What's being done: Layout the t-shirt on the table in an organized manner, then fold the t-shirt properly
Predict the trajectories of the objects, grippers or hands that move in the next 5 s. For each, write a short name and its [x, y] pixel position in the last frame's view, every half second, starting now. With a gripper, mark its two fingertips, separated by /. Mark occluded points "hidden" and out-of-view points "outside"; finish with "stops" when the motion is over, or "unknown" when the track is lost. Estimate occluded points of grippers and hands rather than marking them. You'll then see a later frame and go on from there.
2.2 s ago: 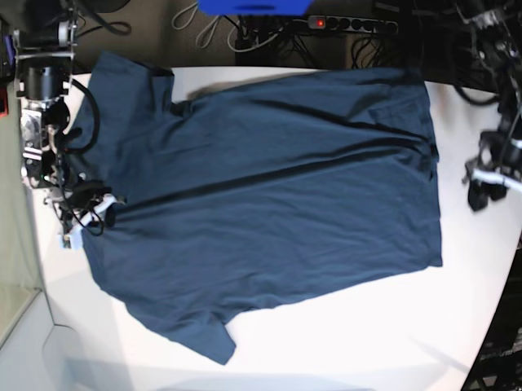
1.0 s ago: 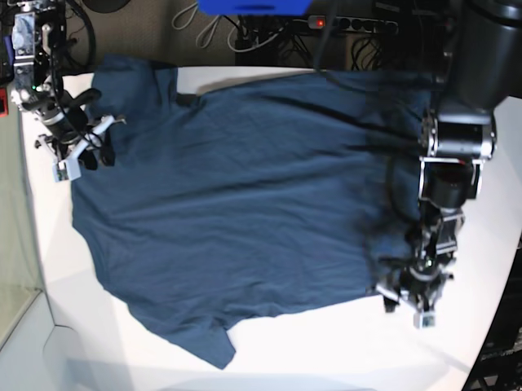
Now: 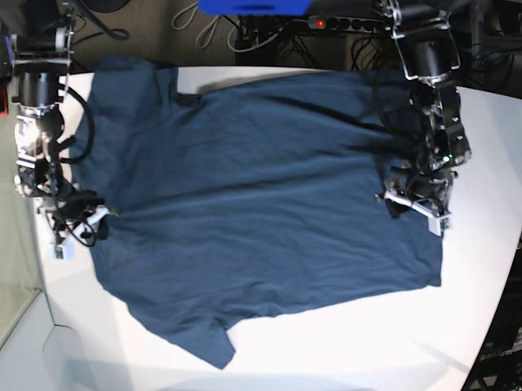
dark blue t-shirt: [251, 199] [250, 213] stops
robot's left gripper: [410, 210]/[391, 215] [421, 245]/[405, 253] [408, 246]/[389, 251] [462, 219]/[442, 225] [476, 148]/[444, 157] [464, 140]/[434, 150] [461, 148]/[432, 160] [452, 154]/[439, 160] [448, 158]/[447, 159] [448, 154]/[446, 155] [445, 135]/[444, 135]
robot's right gripper: [106, 239]/[93, 238] [104, 208]/[92, 208] [99, 206]/[86, 207] [73, 221]/[59, 220] [91, 178]/[78, 178] [92, 172]/[79, 172] [93, 169]/[79, 169] [92, 169]/[79, 169] [92, 168]/[79, 168] [108, 155]/[84, 156] [125, 130]/[98, 136]

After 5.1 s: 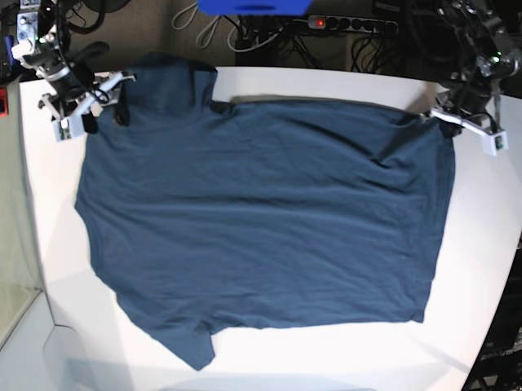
dark blue t-shirt: [251, 212] [254, 210] [256, 208] [259, 206] [259, 208] [259, 210] [261, 226] [262, 236] [262, 240] stops
robot's left gripper: [453, 136]/[452, 136] [457, 122]/[456, 122] [454, 107]/[453, 107] [454, 107]/[453, 108] [454, 107]/[453, 108] [465, 138]/[464, 139] [477, 162]/[476, 163] [468, 184]/[467, 184] [458, 205]/[457, 206] [454, 210]/[453, 210] [457, 220]/[456, 221]
robot's right gripper: [126, 123]/[99, 129] [136, 103]/[109, 108] [139, 91]/[113, 95] [151, 88]/[125, 91] [141, 86]/[140, 87] [134, 111]/[133, 112] [121, 157]/[119, 157] [120, 183]/[119, 183] [125, 201]/[124, 201] [124, 204]/[123, 204] [124, 208]/[123, 208]

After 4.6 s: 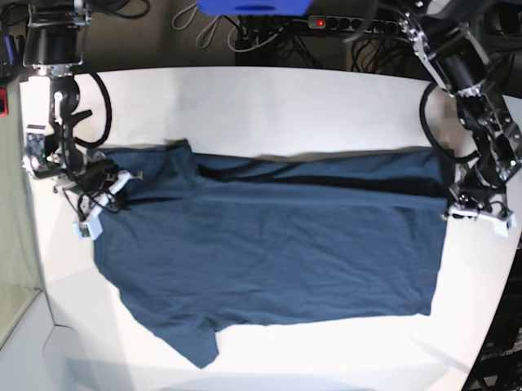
robot's left gripper: [456, 216]/[455, 217] [455, 217]/[454, 218] [460, 213]/[440, 222] [474, 175]/[452, 186] [461, 181]/[439, 193] [460, 182]/[439, 194] [460, 164]/[438, 174] [452, 170]/[438, 176] [442, 173]/[441, 173] [446, 181]/[445, 181] [451, 208]/[450, 209]
robot's right gripper: [124, 205]/[123, 206] [124, 208]/[123, 208] [133, 205]/[114, 207] [136, 177]/[110, 182] [131, 172]/[105, 176] [105, 176]/[79, 179] [106, 177]/[81, 179] [105, 176]/[80, 179] [104, 177]/[78, 179] [104, 175]/[79, 178] [103, 163]/[78, 167]

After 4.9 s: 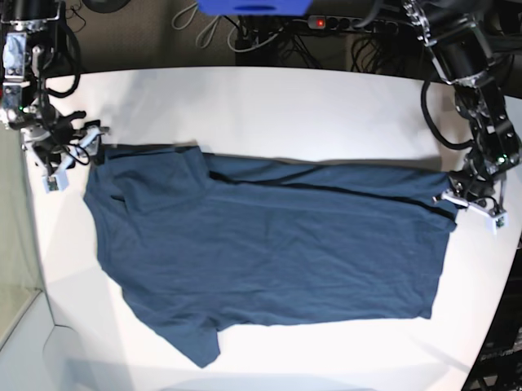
dark blue t-shirt: [260, 243] [260, 244] [260, 245] [260, 245] [257, 255] [259, 264] [262, 258] [264, 231] [262, 209] [262, 200] [262, 192]
robot's left gripper: [457, 206]/[456, 206] [447, 203]/[446, 203] [454, 203]/[453, 204] [457, 207]/[456, 208] [467, 244]/[466, 245] [464, 255]/[463, 256] [464, 222]/[463, 222] [462, 177]/[461, 177] [460, 148]/[459, 149] [460, 132]/[459, 132] [463, 125]/[462, 126]
robot's right gripper: [103, 164]/[78, 168] [123, 151]/[97, 155] [114, 161]/[90, 163] [97, 159]/[96, 159] [88, 190]/[86, 191] [90, 210]/[88, 211] [91, 184]/[90, 185] [105, 137]/[103, 138] [94, 106]/[92, 108] [86, 103]/[84, 104] [95, 97]/[93, 98]

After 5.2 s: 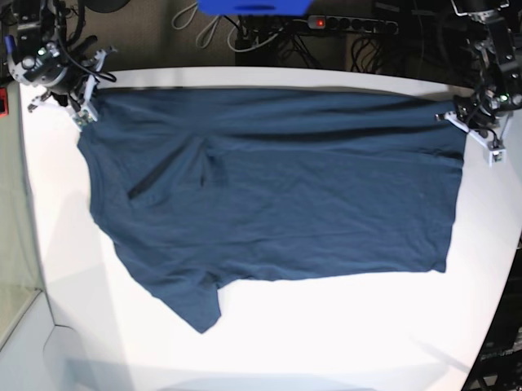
robot's left gripper: [463, 125]/[462, 125] [480, 130]/[455, 133] [520, 166]/[498, 176] [505, 211]/[482, 221] [503, 208]/[479, 217] [496, 208]/[473, 216] [467, 234]/[444, 242] [465, 239]/[443, 246] [454, 245]/[432, 252] [453, 254]/[430, 260] [448, 242]/[425, 249]
robot's right gripper: [97, 95]/[90, 100] [88, 100]/[66, 112] [77, 165]/[53, 176] [116, 267]/[94, 273] [116, 286]/[96, 283] [144, 265]/[124, 265] [137, 263]/[135, 263] stops

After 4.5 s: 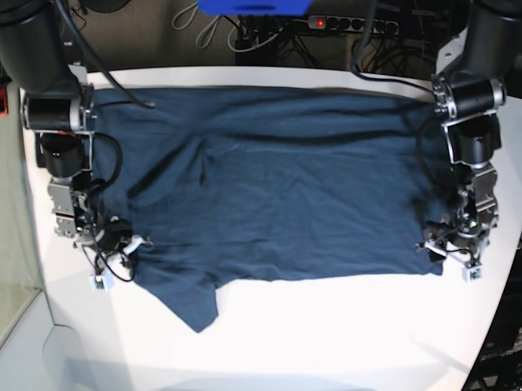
dark blue t-shirt: [263, 189] [263, 189] [263, 188] [262, 187] [258, 177] [256, 162] [257, 150] [260, 142] [260, 138] [261, 132] [260, 131]
robot's left gripper: [453, 254]/[430, 260] [448, 242]/[425, 249] [442, 243]/[440, 243] [426, 250]/[425, 251] [434, 250]/[433, 251] [449, 239]/[448, 239] [457, 222]/[456, 223] [462, 197]/[461, 197] [457, 180]/[456, 180] [461, 171]/[460, 171] [453, 170]/[452, 170]
robot's right gripper: [134, 259]/[133, 259] [134, 259]/[133, 259] [133, 259]/[132, 259] [130, 248]/[128, 249] [107, 251]/[105, 251] [103, 228]/[101, 229] [97, 199]/[95, 199] [113, 160]/[112, 161] [118, 148]/[116, 148] [114, 146]/[112, 147] [115, 149]/[107, 153]

